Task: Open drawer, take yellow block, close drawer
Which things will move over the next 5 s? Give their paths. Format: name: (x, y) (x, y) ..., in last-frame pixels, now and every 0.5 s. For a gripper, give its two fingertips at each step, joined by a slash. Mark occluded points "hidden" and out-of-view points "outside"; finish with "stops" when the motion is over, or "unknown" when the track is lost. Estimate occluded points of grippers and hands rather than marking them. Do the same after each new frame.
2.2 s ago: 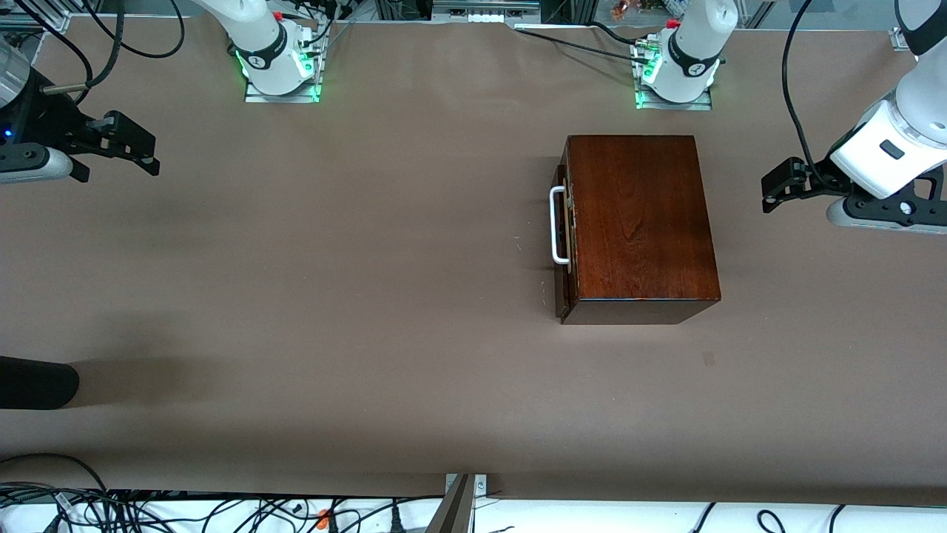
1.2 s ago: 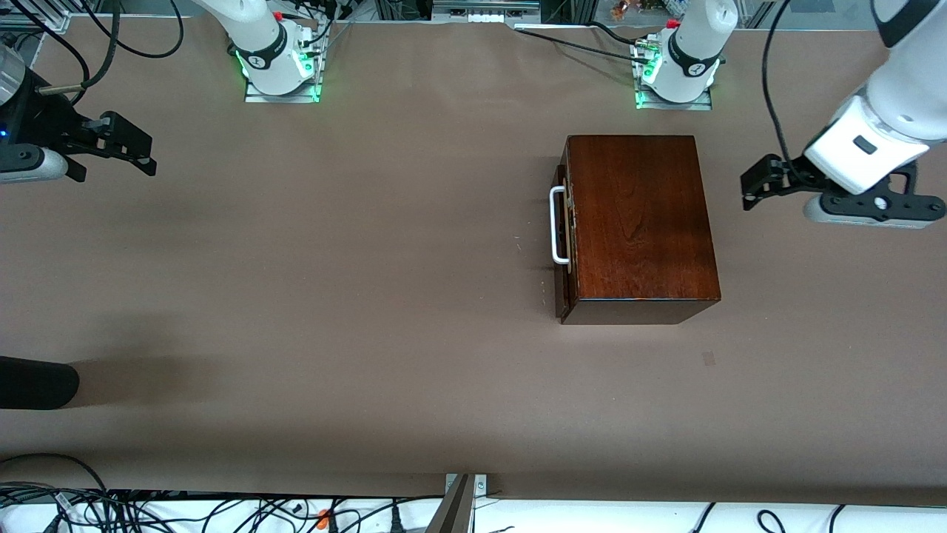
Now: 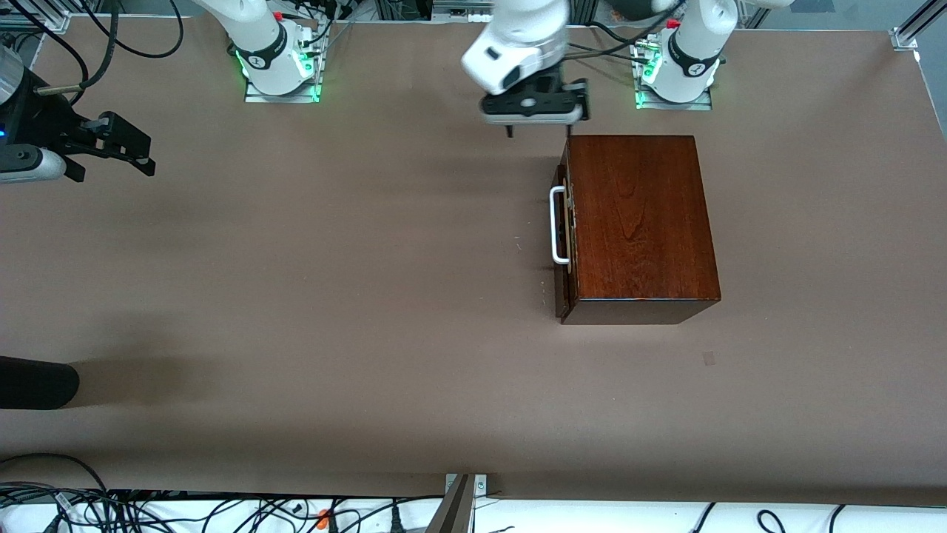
wooden drawer with white handle: (632, 227) (632, 227) (632, 227) (632, 227) (632, 227) (632, 227) (630, 227) (612, 227) (596, 227) (579, 227) (556, 227)
yellow block: hidden hidden hidden hidden hidden hidden hidden (572, 212) (558, 212) (540, 212) (516, 212)
robot's left gripper: (511, 132)/(564, 132) (499, 162)/(545, 163) (507, 201)/(550, 200) (517, 219)/(558, 218) (521, 224)/(560, 223) (521, 230)/(560, 228) (519, 231)/(557, 229) (500, 231)/(538, 229) (483, 233)/(521, 229) (464, 232)/(502, 229) (446, 230)/(484, 229)

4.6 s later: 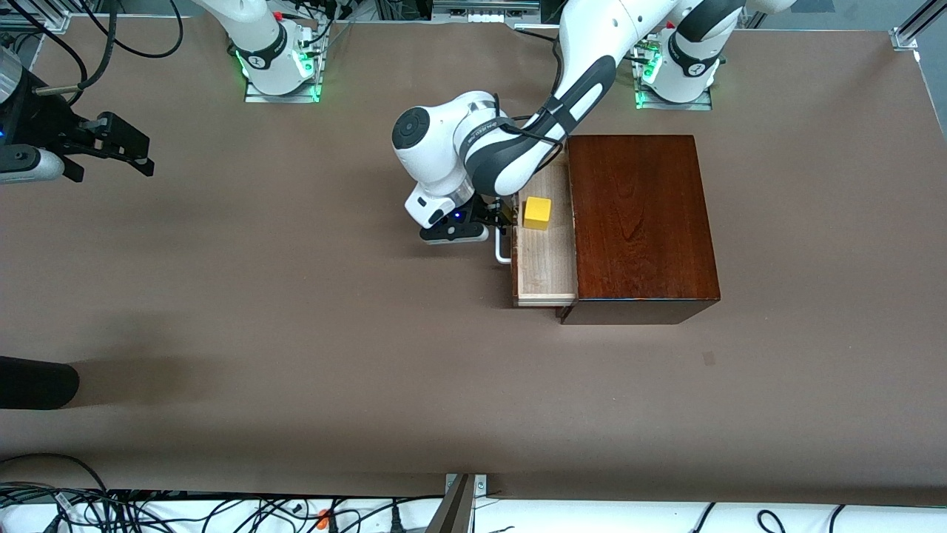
wooden drawer with white handle: (576, 227) (554, 227) stops
yellow block: (537, 212) (514, 212) stops
robot's left gripper: (463, 232)/(501, 230) (445, 230)/(483, 229) (419, 213)/(463, 212) (522, 205)/(578, 205) (667, 237)/(723, 234) (732, 235)/(787, 236) (765, 208)/(822, 211) (766, 189)/(823, 197) (778, 188)/(839, 196) (780, 188)/(840, 196) (786, 190)/(849, 196)

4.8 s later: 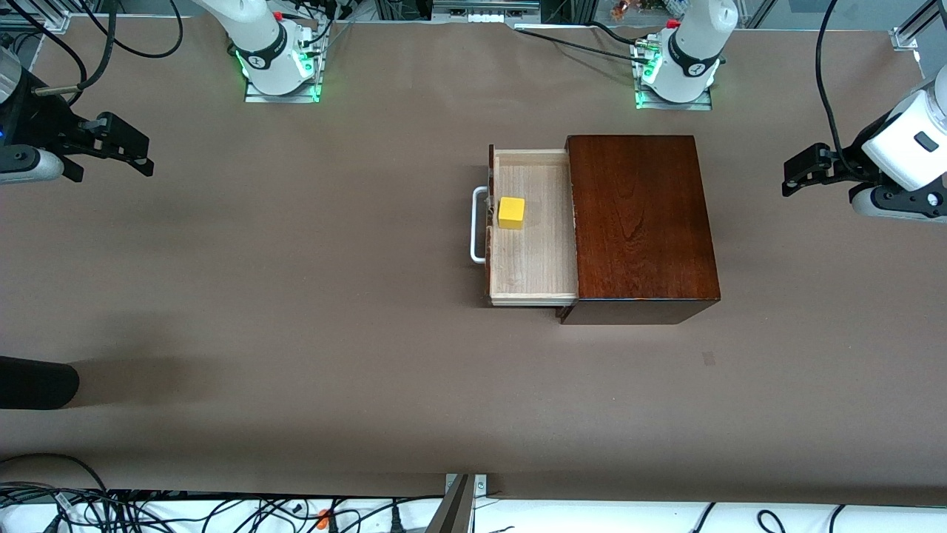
robot's right gripper: (84, 176)/(148, 171) (84, 176)/(148, 171) (84, 176)/(148, 171) (84, 176)/(148, 171) (84, 176)/(149, 171) (136, 192)/(196, 183) (312, 186)/(362, 160) (471, 201)/(501, 167) (507, 225)/(521, 189) (504, 227)/(515, 191) (500, 231)/(509, 196)

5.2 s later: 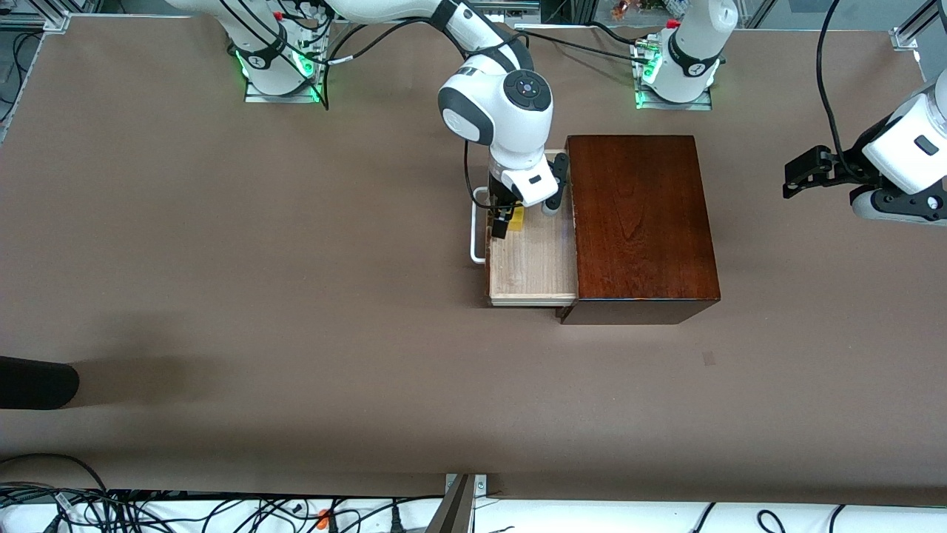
yellow block: (511, 215) (517, 220) (483, 218) (390, 237) (291, 259) (239, 269) (233, 264) (238, 258) (251, 259) stops
robot's left gripper: (787, 191)/(849, 198) (788, 192)/(850, 198) (788, 192)/(850, 199) (779, 192)/(843, 201) (733, 183)/(795, 198) (604, 140)/(656, 170) (479, 129)/(507, 166) (463, 158)/(460, 200) (478, 181)/(467, 219) (482, 196)/(472, 233) (487, 199)/(479, 238)
robot's right gripper: (500, 234)/(509, 202) (506, 232)/(512, 210) (488, 226)/(498, 202) (362, 235)/(385, 210) (244, 274)/(273, 248) (201, 267)/(231, 245) (206, 260)/(235, 248) (224, 253)/(250, 248) (242, 252)/(266, 250) (225, 257)/(265, 255) (164, 218)/(214, 213)

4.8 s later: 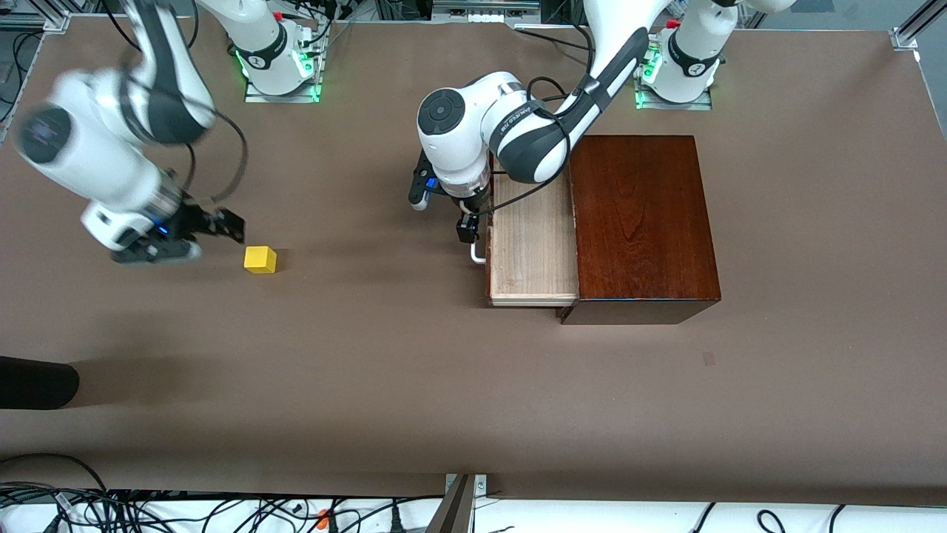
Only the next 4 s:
wooden drawer with white handle: (550, 227) (574, 227) (608, 227) (619, 227) (629, 227) stops
robot's left gripper: (484, 199)/(475, 237) (505, 199)/(499, 239) (539, 201)/(536, 242) (565, 209)/(566, 251) (517, 211)/(533, 247) (509, 209)/(551, 231) (636, 217)/(699, 220) (742, 217)/(802, 213) (765, 206)/(823, 206)
robot's right gripper: (195, 243)/(239, 239) (129, 207)/(185, 199) (120, 202)/(177, 194) (110, 203)/(169, 197) (98, 213)/(159, 208) (98, 214)/(159, 209) (97, 214)/(159, 209) (101, 215)/(163, 209) (109, 217)/(171, 210)

